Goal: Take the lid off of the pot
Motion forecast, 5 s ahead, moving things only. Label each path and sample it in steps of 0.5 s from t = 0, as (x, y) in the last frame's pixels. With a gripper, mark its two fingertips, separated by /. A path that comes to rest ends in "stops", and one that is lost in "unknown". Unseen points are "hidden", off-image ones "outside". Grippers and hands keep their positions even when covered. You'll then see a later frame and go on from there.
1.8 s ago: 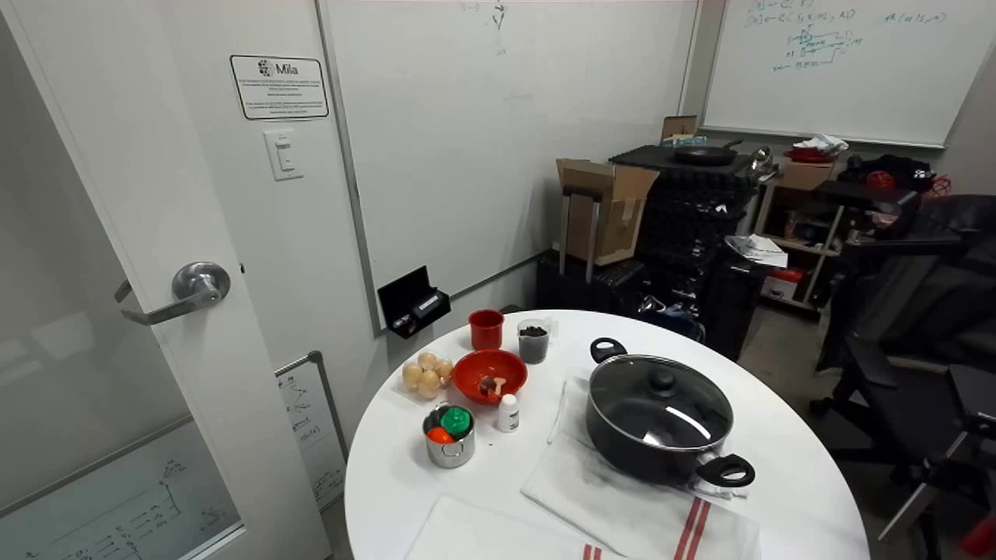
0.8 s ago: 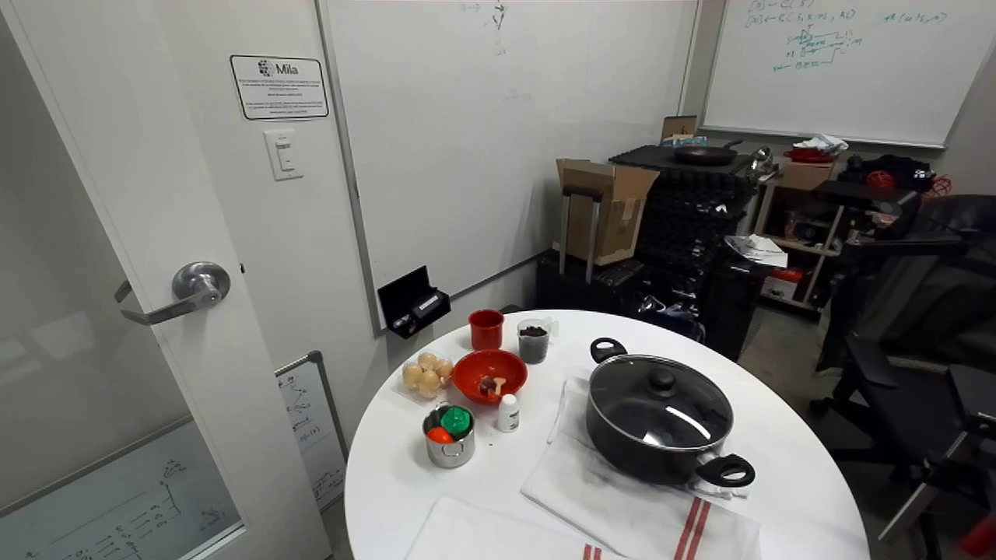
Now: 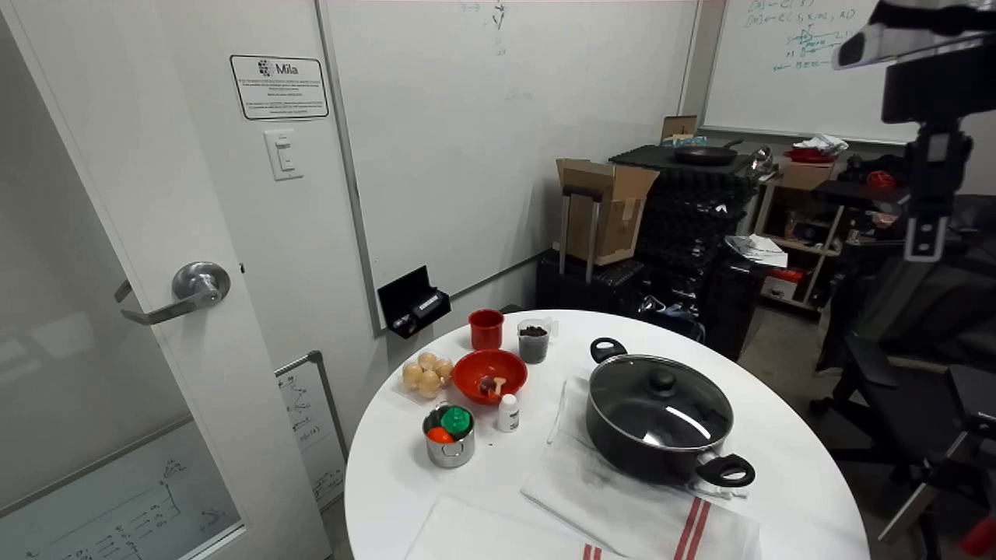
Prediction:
glass pot lid with black knob: (660, 401) (660, 401) (660, 401) (660, 401) (660, 401) (660, 401) (660, 401) (660, 401) (660, 401) (664, 399) (677, 381)
gripper: (922, 233)/(918, 258) (786, 269)/(766, 292) (722, 305)/(694, 327) (703, 334)/(673, 356) (684, 345)/(653, 365) (674, 361)/(643, 380) (676, 370)/(644, 387) (678, 375)/(645, 389) (668, 377)/(650, 385) (670, 377)/(652, 385) (691, 360)/(672, 368)

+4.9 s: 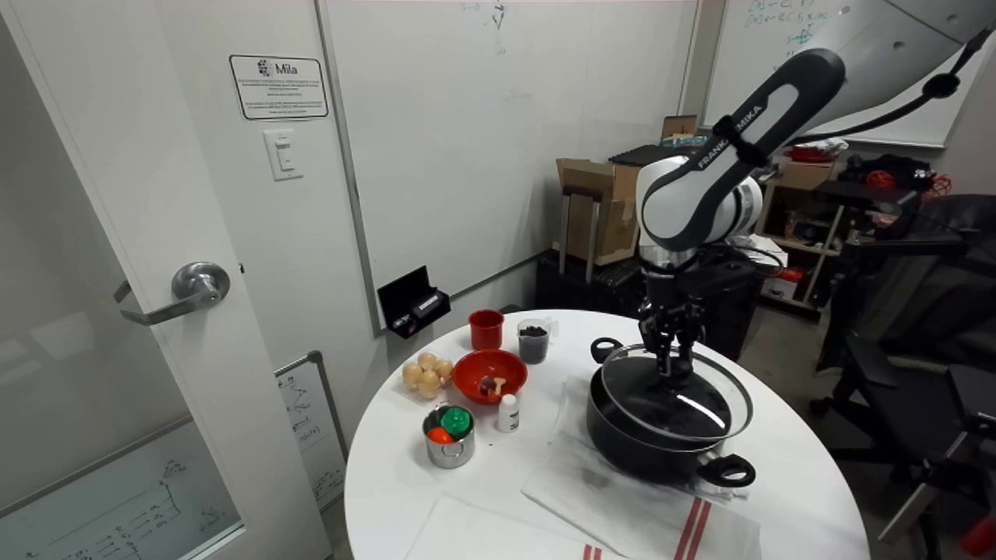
glass pot lid with black knob: (677, 390) (675, 354) (639, 366) (599, 381) (564, 398) (561, 432) (557, 465) (556, 493) (557, 519) (557, 544) (557, 546)
gripper: (685, 367)/(666, 375) (686, 330)/(668, 339) (649, 308)/(635, 323) (597, 320)/(586, 340) (561, 354)/(552, 378) (559, 359)/(551, 383) (554, 416)/(547, 444) (553, 461)/(548, 492) (553, 503)/(548, 535) stops

